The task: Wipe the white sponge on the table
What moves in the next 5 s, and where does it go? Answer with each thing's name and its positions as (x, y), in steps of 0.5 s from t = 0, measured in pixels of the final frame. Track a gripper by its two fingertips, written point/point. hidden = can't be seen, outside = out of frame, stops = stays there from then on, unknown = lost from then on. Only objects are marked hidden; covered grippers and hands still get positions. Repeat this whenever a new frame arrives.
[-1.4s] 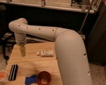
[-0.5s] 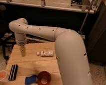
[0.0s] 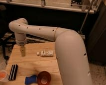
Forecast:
blue sponge: (31, 80) (31, 80) (31, 80) (31, 80) (31, 80) (31, 80) (31, 80) (31, 80) (31, 78) (31, 76) (30, 73)
robot's right gripper: (23, 56)/(21, 47) (23, 56)/(21, 47) (23, 63)/(20, 52) (22, 76)/(20, 63) outside/(23, 73) outside/(27, 76) outside/(29, 75) outside/(29, 76) (30, 83)/(29, 76) (30, 82)/(29, 75) (29, 76)/(28, 70)

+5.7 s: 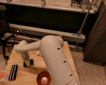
blue sponge: (28, 63) (32, 60) (33, 63) (35, 67) (32, 70) (26, 71) (25, 68) (28, 65) (31, 64) (32, 67) (33, 70)
robot's right gripper: (28, 65)/(26, 61) (32, 62)/(31, 59) (38, 64)/(37, 61) (40, 69)/(39, 65) (32, 73)/(31, 70) (25, 73)/(23, 70) (24, 70)/(22, 67) (28, 65)/(27, 62) (33, 63)/(32, 60) (37, 65)/(37, 62) (36, 70)/(36, 67)

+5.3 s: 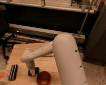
blue sponge: (34, 71) (31, 69) (29, 67) (27, 65) (32, 64) (38, 64) (38, 68) (31, 73) (25, 74) (25, 67) (28, 63)
robot's right gripper: (33, 73)/(32, 69) (27, 74)/(25, 71) (25, 70)/(23, 67) (26, 66)/(25, 63) (31, 62)/(30, 60) (37, 63)/(37, 61) (39, 69)/(39, 66) (33, 74)/(32, 71) (24, 76)/(22, 73) (23, 69)/(22, 66) (27, 64)/(26, 62)

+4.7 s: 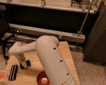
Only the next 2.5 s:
blue sponge: (25, 64) (30, 63) (36, 64) (39, 67) (32, 73) (25, 74)
robot's right gripper: (25, 66)/(23, 63) (30, 63)/(29, 61) (37, 64)/(37, 61) (39, 68)/(39, 65) (32, 75)/(31, 71) (24, 76)/(22, 72)

